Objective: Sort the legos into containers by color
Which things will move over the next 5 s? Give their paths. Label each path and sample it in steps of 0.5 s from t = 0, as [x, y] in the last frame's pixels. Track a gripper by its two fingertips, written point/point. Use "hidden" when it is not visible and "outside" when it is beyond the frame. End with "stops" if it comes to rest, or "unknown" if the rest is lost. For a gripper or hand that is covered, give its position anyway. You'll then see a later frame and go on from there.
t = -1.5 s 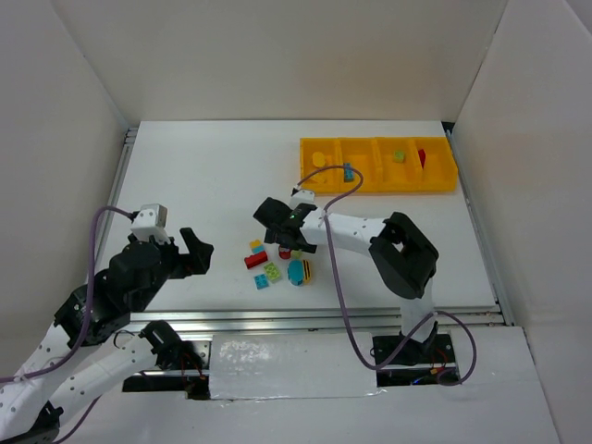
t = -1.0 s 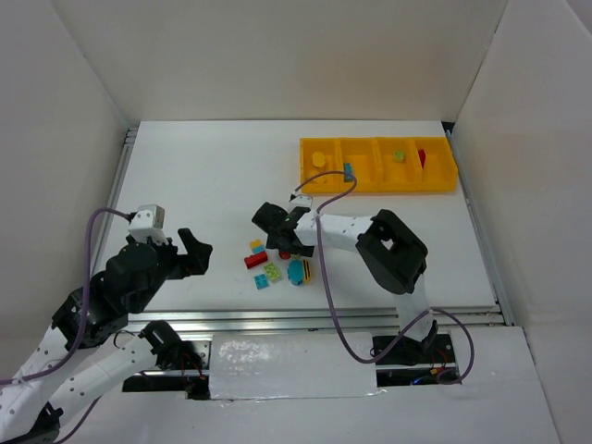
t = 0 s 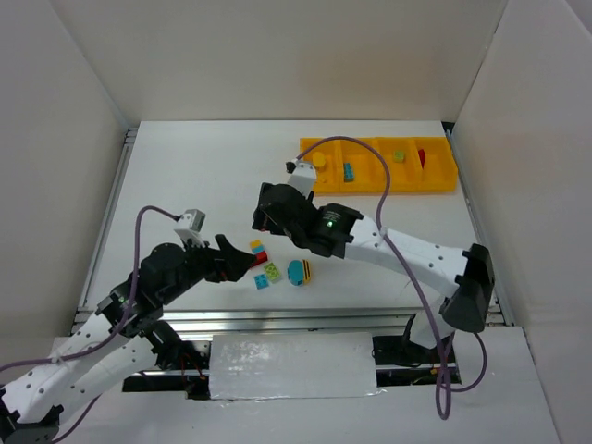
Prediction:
red rounded brick with flower print: [265, 223] hidden hidden hidden [277, 208] [269, 224] [261, 231] [254, 231] [249, 229] hidden [250, 228]
light green brick: hidden hidden hidden hidden hidden [279, 232] hidden hidden hidden hidden [265, 236]
robot's left gripper: [231, 253]/[255, 255] [251, 241]/[267, 248] [254, 240]/[268, 247] [252, 240]/[268, 249] [252, 237]/[267, 247] [248, 235]/[264, 245] [252, 235]/[268, 242] [250, 233]/[263, 238] [251, 232]/[261, 236] [247, 233]/[255, 236] [248, 235]/[255, 238]
robot's right gripper: [257, 214]/[283, 217] [248, 231]/[274, 233] [250, 230]/[276, 233] [250, 230]/[276, 234] [265, 209]/[289, 217] [264, 217]/[288, 224] [254, 220]/[279, 227] [249, 219]/[275, 226] [242, 221]/[268, 227] [238, 222]/[264, 228] [243, 227]/[273, 232]

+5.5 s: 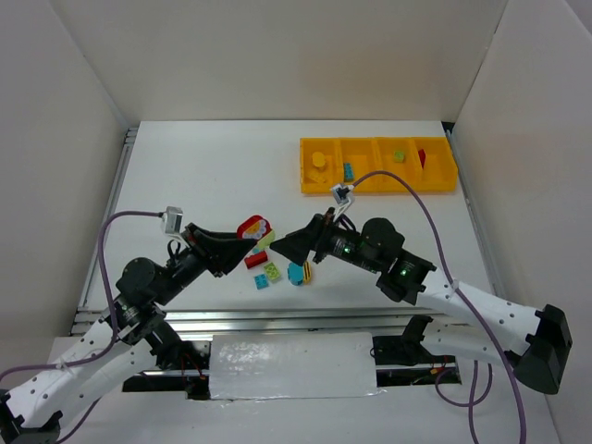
red rounded brick with flower print: [254, 229] [259, 231] [261, 231] [261, 232] [262, 237] [262, 241] [262, 248] [263, 253] [259, 251] [234, 239] [220, 248]
light green brick: [265, 240] [269, 243] [272, 243] [272, 245] [273, 250] [273, 254] [272, 259] [274, 263] [281, 257] [335, 190] hidden
robot's left gripper: [249, 234]/[255, 239] [257, 239]/[260, 245] [257, 237]/[260, 242] [256, 240]/[259, 246] [258, 243]/[260, 249] [260, 244]/[261, 252] [252, 234]/[258, 251] [267, 242]/[272, 251] [262, 242]/[266, 250] [234, 227]/[243, 231] [217, 240]/[228, 244]
robot's right gripper: [271, 243]/[285, 236] [273, 251]/[275, 244] [274, 262]/[274, 243] [274, 245]/[281, 233] [271, 255]/[272, 240] [272, 254]/[271, 246] [271, 261]/[271, 254] [272, 264]/[272, 256] [281, 265]/[281, 257] [329, 190]/[338, 191] [409, 145]/[417, 152]

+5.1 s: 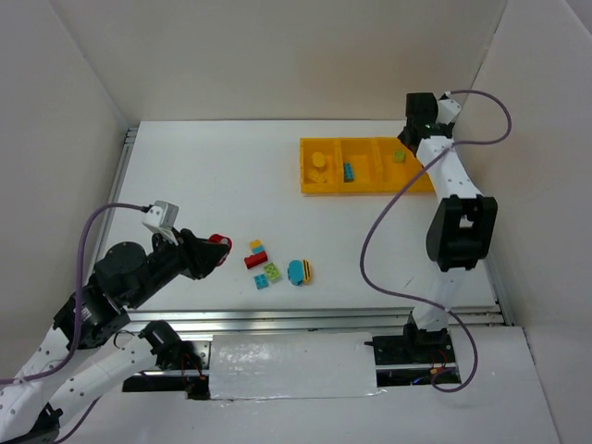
red rounded brick with flower print: [218, 250] [226, 253] [247, 252] [268, 250] [266, 249] [264, 246] [263, 244] [263, 242] [299, 214] [389, 166] [431, 145]
robot's left gripper: [217, 242]/[228, 245] [224, 245]/[235, 250] [247, 236]/[256, 241] [274, 240]/[276, 248] [273, 243]/[273, 251] [270, 237]/[270, 244] [268, 237]/[269, 243] [265, 232]/[268, 246] [214, 214]/[234, 214] [195, 239]/[224, 243] [195, 248]/[224, 257]
robot's right gripper: [409, 140]/[418, 147] [397, 139]/[415, 153] [343, 161]/[364, 172] [310, 249]/[306, 231] [286, 260]/[284, 245] [262, 268]/[261, 255] [259, 256]/[259, 249] [257, 256]/[257, 249] [311, 196]/[318, 199] [430, 137]/[436, 146] [427, 138]/[435, 149]

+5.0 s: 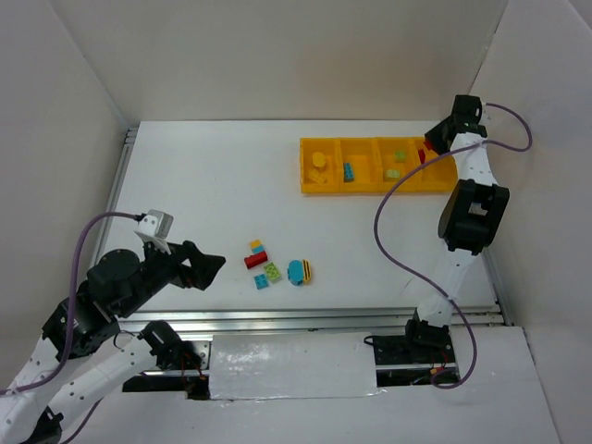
red rounded brick with flower print: [431, 143] [430, 162] stops
long red brick: [256, 260] [256, 260] [256, 260] [256, 260] [256, 259] [252, 256] [254, 236] [267, 230] [269, 236] [270, 241] [271, 245]
stacked yellow and blue bricks: [257, 247] [257, 247] [257, 247] [257, 247] [257, 247] hidden hidden hidden hidden hidden [277, 227]
robot's left gripper: [195, 248]/[224, 257] [187, 246]/[218, 252] [166, 251]/[198, 245] [159, 252]/[190, 246] [162, 252]/[193, 246] [161, 251]/[192, 246] [188, 252]/[216, 251] [242, 239]/[264, 247] [255, 241]/[275, 249] [259, 239]/[274, 247] [264, 243]/[273, 248]
robot's right gripper: [428, 140]/[434, 148] [422, 136]/[436, 154] [276, 202]/[308, 200] [244, 251]/[271, 240] [247, 250]/[267, 242] [249, 251]/[260, 247] [256, 222]/[268, 221] [271, 223]/[284, 224] [274, 225]/[287, 225] [269, 229]/[282, 229] [269, 232]/[282, 231]

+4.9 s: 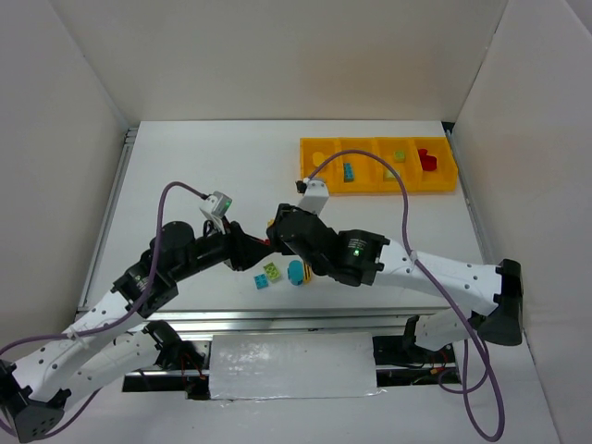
long red brick: [271, 244] [272, 249] [271, 251] [269, 247] [264, 244] [262, 247] [273, 258] [282, 266] [283, 262] [320, 217] [398, 164]
stacked yellow and blue bricks: [275, 228] [296, 216] [318, 219] [330, 225] hidden [327, 249] [327, 249] hidden hidden [327, 249] [327, 249]
robot's left gripper: [264, 242]/[272, 247] [264, 245]/[273, 250] [260, 248]/[268, 254] [260, 247]/[270, 251] [253, 241]/[263, 245] [248, 243]/[258, 247] [264, 252]/[270, 259] [277, 261]/[276, 270] [278, 261]/[278, 270] [246, 228]/[266, 235] [197, 240]/[228, 244]
robot's right gripper: [268, 230]/[281, 230] [276, 226]/[288, 226] [326, 209]/[338, 211] [325, 234]/[336, 233] [326, 253]/[337, 253] [315, 250]/[341, 250] [303, 255]/[314, 239] [305, 282]/[299, 259] [286, 274]/[285, 266] [302, 222]/[308, 220] [410, 147]/[417, 156]

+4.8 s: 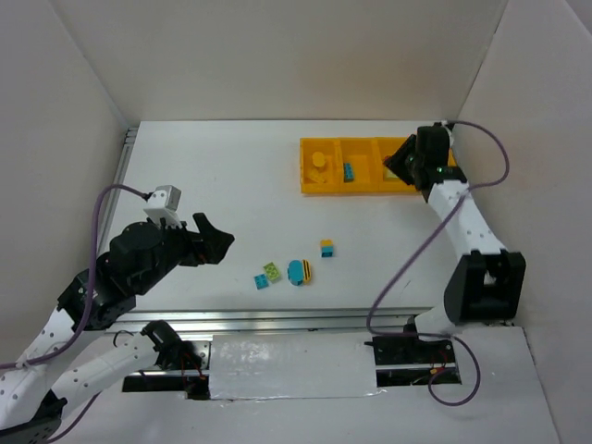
long red brick: [390, 162] [411, 168] [432, 175] stops
stacked yellow and blue bricks: [327, 249] [327, 249] [327, 249] [327, 249] [327, 249] hidden [327, 249] [327, 249] hidden [292, 271] [287, 272]
robot's left gripper: [202, 235]/[232, 235] [200, 248]/[232, 254] [201, 248]/[232, 256] [193, 247]/[224, 252] [186, 247]/[218, 249] [187, 248]/[219, 251] [190, 248]/[221, 251] [189, 248]/[220, 251] [220, 257]/[246, 257] [257, 254]/[272, 249] [273, 262]/[282, 258]
robot's right gripper: [385, 163]/[394, 170] [422, 140]/[429, 148] [428, 146]/[441, 163] [396, 148]/[418, 167] [315, 238]/[340, 240] [317, 249]/[337, 249] [321, 247]/[336, 247] [322, 249]/[333, 249] [305, 249]/[315, 246] [285, 279]/[292, 269] [281, 273]/[288, 263]

